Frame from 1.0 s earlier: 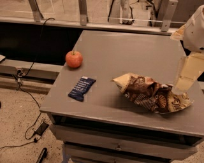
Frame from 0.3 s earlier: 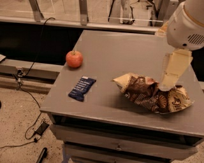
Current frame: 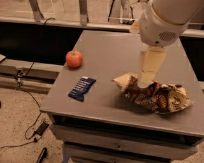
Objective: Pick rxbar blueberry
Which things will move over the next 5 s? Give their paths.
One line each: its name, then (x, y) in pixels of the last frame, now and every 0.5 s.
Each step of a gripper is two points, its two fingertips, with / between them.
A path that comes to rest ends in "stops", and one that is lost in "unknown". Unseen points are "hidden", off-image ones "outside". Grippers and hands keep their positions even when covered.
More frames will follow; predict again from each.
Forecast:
robot gripper: (130, 31)/(143, 86) (97, 32)/(120, 91) (75, 25)/(103, 89) (69, 26)/(105, 86) (60, 38)/(104, 82) (55, 49)/(104, 80) (57, 53)/(106, 80) (62, 63)/(109, 81) (67, 69)/(110, 84) (69, 74)/(109, 88) (71, 80)/(106, 91)

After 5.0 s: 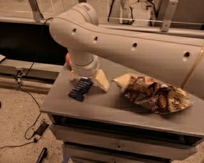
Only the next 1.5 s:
robot gripper: (71, 80)/(106, 91) (73, 79)/(100, 88) (76, 79)/(95, 86) (77, 79)/(91, 84)

